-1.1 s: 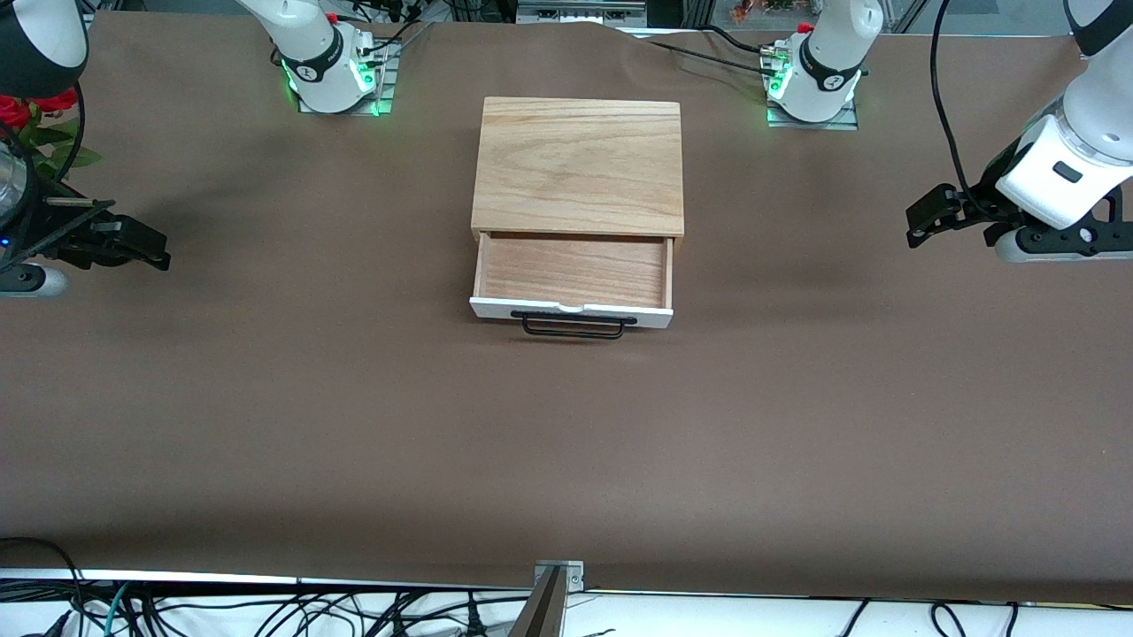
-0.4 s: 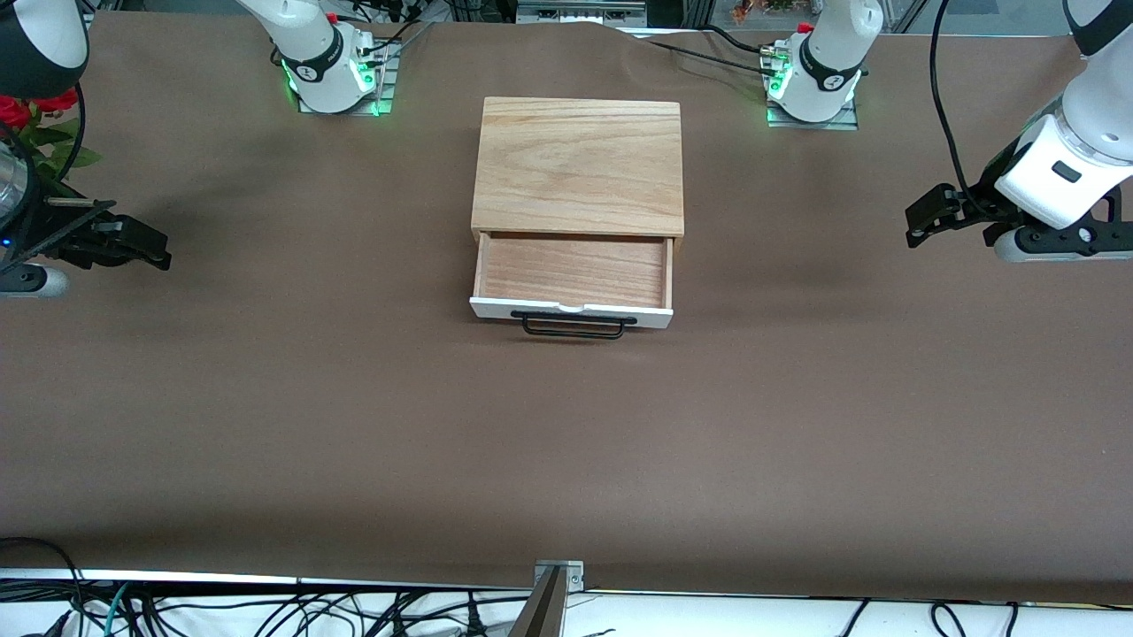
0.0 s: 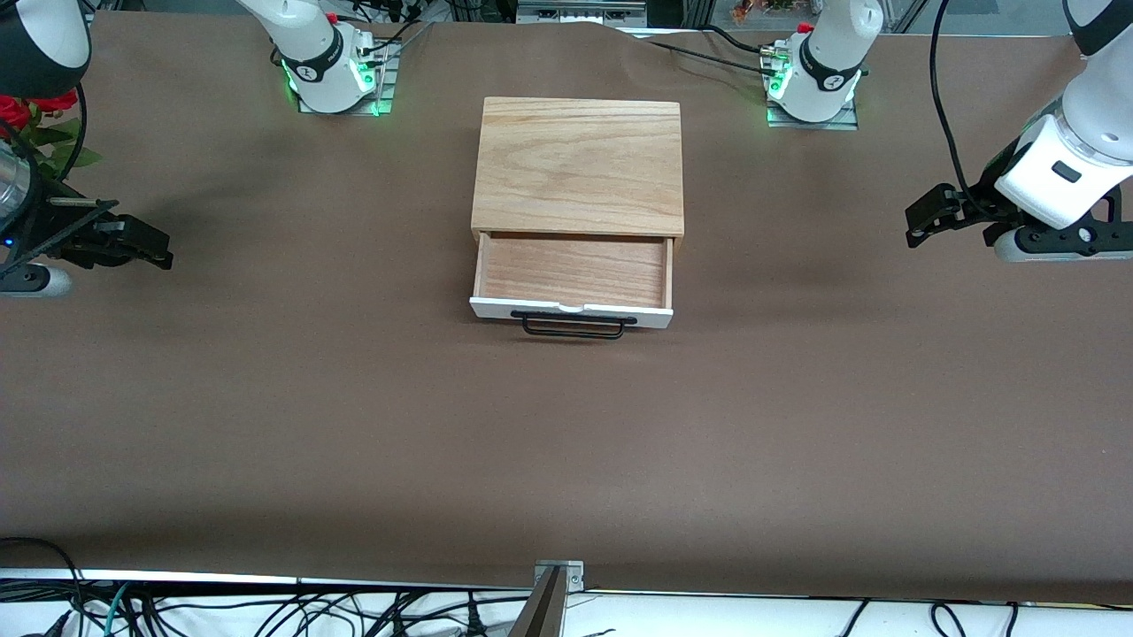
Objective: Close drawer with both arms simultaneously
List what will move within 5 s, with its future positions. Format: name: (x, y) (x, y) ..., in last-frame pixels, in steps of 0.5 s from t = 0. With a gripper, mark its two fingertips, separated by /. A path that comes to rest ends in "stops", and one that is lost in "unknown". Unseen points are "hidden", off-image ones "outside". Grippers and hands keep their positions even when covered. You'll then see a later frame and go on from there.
robot's left gripper: (910, 240)/(982, 238) (910, 240)/(982, 238) (910, 240)/(981, 238) (910, 240)/(981, 238) (910, 240)/(981, 238) (906, 240)/(977, 238) (900, 240)/(972, 239) (796, 263)/(858, 271) (686, 318)/(739, 330) (627, 323)/(676, 335) (607, 324)/(655, 337)
robot's right gripper: (98, 264)/(168, 265) (99, 265)/(169, 266) (99, 266)/(170, 266) (100, 266)/(170, 266) (124, 267)/(194, 265) (224, 296)/(288, 286) (309, 331)/(368, 316) (395, 357)/(447, 340) (465, 370)/(514, 356) (487, 359)/(534, 347) (490, 342)/(535, 330)

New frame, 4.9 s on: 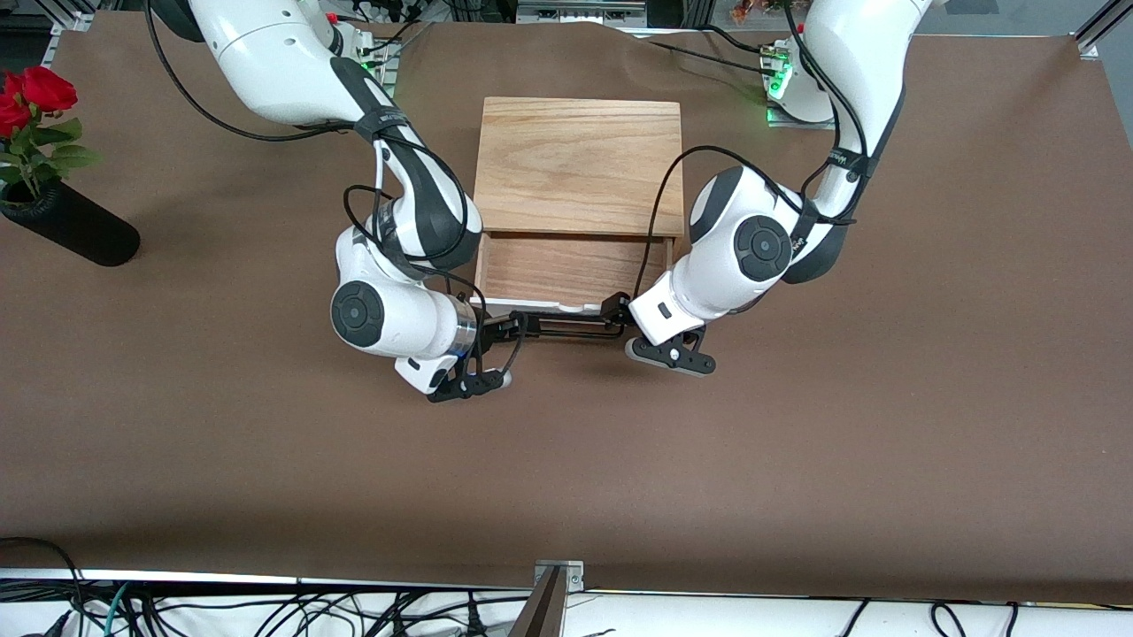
white-fronted wooden drawer: (574, 260) (574, 259) (574, 249) (576, 236) (577, 216) (577, 205) stops
robot's left gripper: (608, 324)/(656, 337) (605, 322)/(653, 336) (604, 319)/(651, 333) (606, 294)/(653, 308) (608, 276)/(654, 291) (615, 259)/(661, 274) (617, 250)/(663, 265) (631, 258)/(680, 272) (753, 267)/(812, 277) (891, 283)/(962, 283) (930, 252)/(1002, 255)
robot's right gripper: (490, 344)/(536, 332) (491, 332)/(536, 320) (499, 319)/(544, 305) (507, 298)/(552, 283) (509, 280)/(553, 263) (506, 264)/(549, 247) (505, 257)/(549, 239) (505, 262)/(549, 245) (484, 300)/(532, 282) (368, 346)/(421, 331) (270, 365)/(329, 356)

